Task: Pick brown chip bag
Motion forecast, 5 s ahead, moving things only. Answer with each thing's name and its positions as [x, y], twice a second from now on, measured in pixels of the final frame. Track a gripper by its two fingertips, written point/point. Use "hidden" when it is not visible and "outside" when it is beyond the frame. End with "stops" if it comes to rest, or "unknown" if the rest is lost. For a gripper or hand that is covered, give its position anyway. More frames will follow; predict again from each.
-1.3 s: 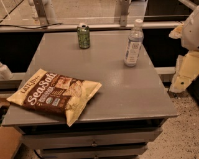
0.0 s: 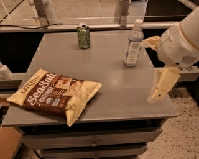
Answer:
brown chip bag: [55, 94] [55, 94] [55, 94] [55, 94] [55, 94] [52, 94] [50, 93] [47, 91] [44, 87] [45, 86] [48, 83]
robot gripper with yellow fingers: [142, 44]/[150, 100] [117, 47]/[126, 104] [109, 47]/[118, 105] [104, 46]/[112, 101] [90, 49]/[98, 98] [77, 55]/[86, 103] [71, 62]/[79, 105] [70, 70]/[76, 100] [72, 78]/[74, 86] [73, 77]/[74, 81] [76, 72]/[76, 75]

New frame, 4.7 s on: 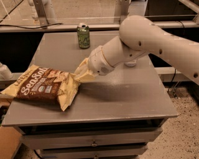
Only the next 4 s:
brown chip bag: [45, 86] [49, 81] [57, 75] [67, 68] [77, 63] [85, 59] [92, 57] [96, 55] [103, 52]
robot gripper with yellow fingers: [73, 76]/[74, 79] [77, 70]/[77, 73] [82, 61]/[82, 64] [88, 51]/[88, 54] [95, 42]/[95, 45] [101, 34]/[102, 37] [105, 29]/[105, 32] [108, 26]/[109, 29] [114, 21]/[115, 24]

